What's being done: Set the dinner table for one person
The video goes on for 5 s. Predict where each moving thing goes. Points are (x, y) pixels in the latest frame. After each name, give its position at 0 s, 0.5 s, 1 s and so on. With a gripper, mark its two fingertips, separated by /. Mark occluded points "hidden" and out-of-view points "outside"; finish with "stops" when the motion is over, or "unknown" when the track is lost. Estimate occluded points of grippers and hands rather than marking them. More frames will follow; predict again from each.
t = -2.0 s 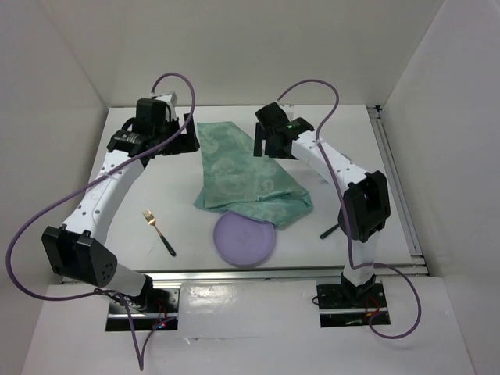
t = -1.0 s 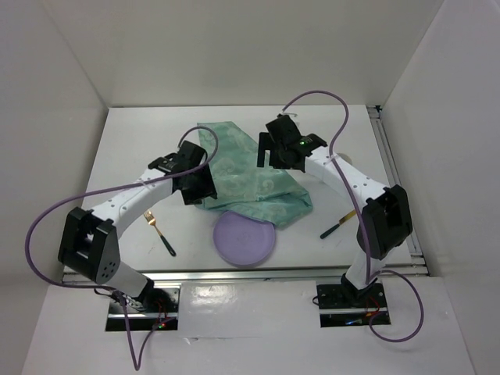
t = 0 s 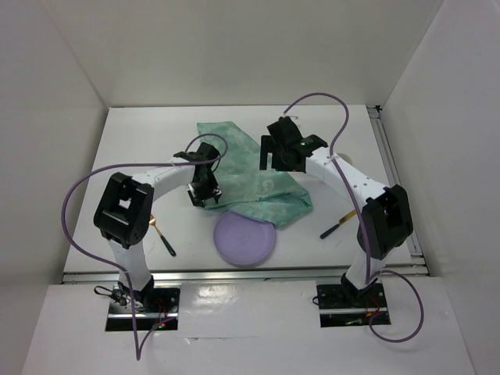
green patterned cloth placemat: (248, 177) (248, 177) (249, 178) (248, 178) (246, 175) (231, 153) (231, 148) (232, 167) stops
robot's left gripper: (203, 206)/(215, 200) (211, 202)/(211, 202) (211, 161)/(211, 161) (212, 136)/(212, 136) (213, 134)/(213, 134) (192, 105)/(192, 105) (147, 133)/(147, 133) (150, 186)/(164, 172) (144, 210)/(155, 201) (156, 214)/(166, 205) (162, 209)/(166, 205)
robot's right gripper: (266, 166)/(291, 167) (269, 167)/(295, 168) (284, 180)/(309, 185) (287, 215)/(306, 229) (284, 209)/(295, 220) (278, 122)/(278, 122) (290, 141)/(305, 143) (294, 163)/(305, 166) (292, 204)/(306, 214) (287, 204)/(301, 214) (291, 200)/(305, 215)

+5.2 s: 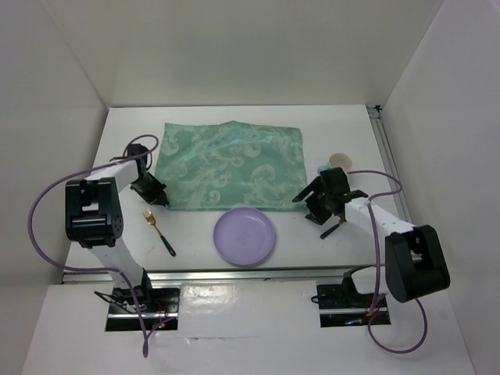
green patterned cloth placemat: (232, 166) (231, 157) (225, 143) (220, 150) (226, 136) (230, 111) (232, 137) (233, 163) (235, 165) (240, 168) (244, 170)
robot's left gripper: (165, 203)/(165, 203) (166, 185)/(166, 185) (143, 124)/(143, 124) (120, 101)/(120, 101) (139, 101)/(139, 101) (147, 82)/(147, 82) (144, 171)/(161, 155) (166, 157)/(166, 157) (174, 186)/(174, 186) (181, 192)/(181, 192) (182, 191)/(185, 190)
robot's right gripper: (294, 200)/(306, 216) (290, 202)/(290, 202) (299, 130)/(299, 130) (317, 109)/(317, 109) (304, 85)/(304, 85) (307, 66)/(307, 66) (300, 137)/(315, 149) (293, 149)/(293, 149) (282, 181)/(282, 181) (292, 187)/(292, 187) (295, 187)/(295, 187)

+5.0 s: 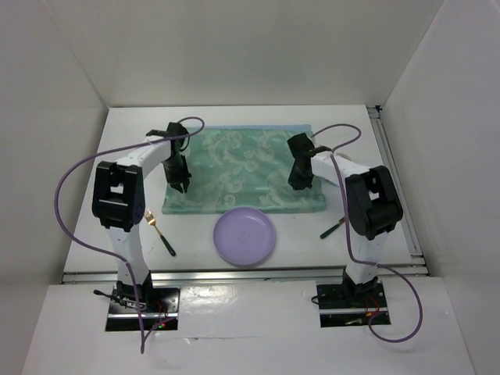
purple plate: (245, 237) (245, 237) (245, 237) (246, 232) (243, 159) (244, 162) (245, 166) stops
light blue mug: (336, 169) (336, 169) (336, 169) (336, 169) (336, 169) (336, 169) (336, 169) (336, 169) (336, 168) (326, 149) (299, 113)
robot's left gripper: (182, 191)/(185, 190) (172, 170)/(184, 167) (172, 177)/(186, 172) (171, 174)/(185, 169) (158, 169)/(173, 164) (153, 171)/(170, 164) (156, 172)/(173, 165) (160, 172)/(178, 165) (161, 173)/(179, 166) stops
robot's right gripper: (295, 187)/(295, 187) (272, 174)/(292, 178) (264, 238)/(284, 242) (276, 236)/(276, 236) (270, 165)/(270, 165) (269, 169)/(269, 169) (267, 152)/(283, 157) (350, 144)/(369, 159) (346, 162)/(360, 173) (354, 166)/(354, 166) (313, 112)/(313, 112)

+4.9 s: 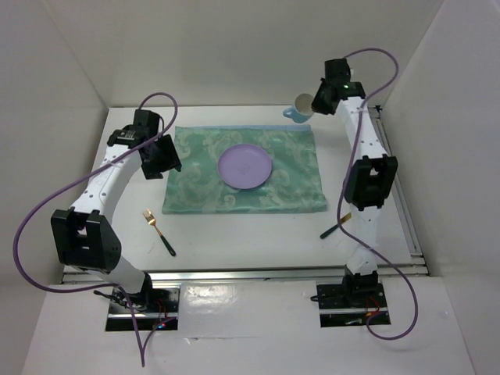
light blue mug: (301, 108) (292, 135) stops
gold fork with dark handle: (159, 232) (159, 232) (159, 232) (159, 232) (159, 232) (159, 230) (154, 211) (182, 163) (190, 174) (197, 172) (198, 170)
robot's left gripper: (162, 176)/(179, 169) (161, 177)/(178, 170) (161, 185)/(178, 178) (157, 219)/(174, 210) (158, 237)/(171, 227) (162, 248)/(171, 241) (157, 209)/(157, 209) (183, 174)/(183, 174) (190, 185)/(190, 185) (194, 181)/(198, 181) (188, 162)/(196, 161)
robot's right gripper: (316, 110)/(317, 110) (307, 132)/(308, 133) (307, 136)/(308, 136) (296, 118)/(318, 128) (326, 127)/(350, 138) (336, 161)/(359, 174) (331, 170)/(354, 182) (325, 189)/(346, 204) (323, 207)/(342, 225) (321, 213)/(339, 231) (323, 221)/(335, 234)

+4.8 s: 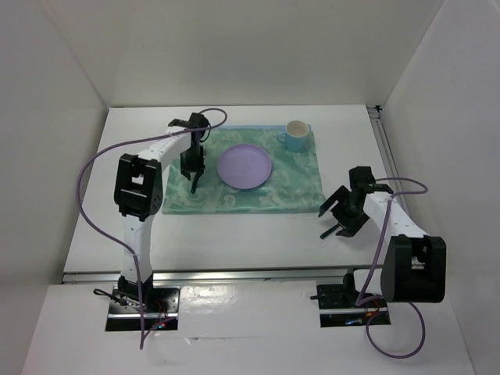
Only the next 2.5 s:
gold knife with dark handle: (341, 223) (342, 218) (343, 192) (308, 177) (297, 178) (300, 181)
robot's left gripper: (190, 179)/(197, 178) (184, 147)/(193, 147) (185, 146)/(194, 145) (184, 144)/(193, 142) (182, 146)/(192, 144) (181, 148)/(190, 146)
robot's right gripper: (321, 216)/(337, 233) (326, 227)/(333, 235) (336, 189)/(338, 190) (298, 186)/(300, 187) (296, 191)/(299, 192) (288, 187)/(311, 189)

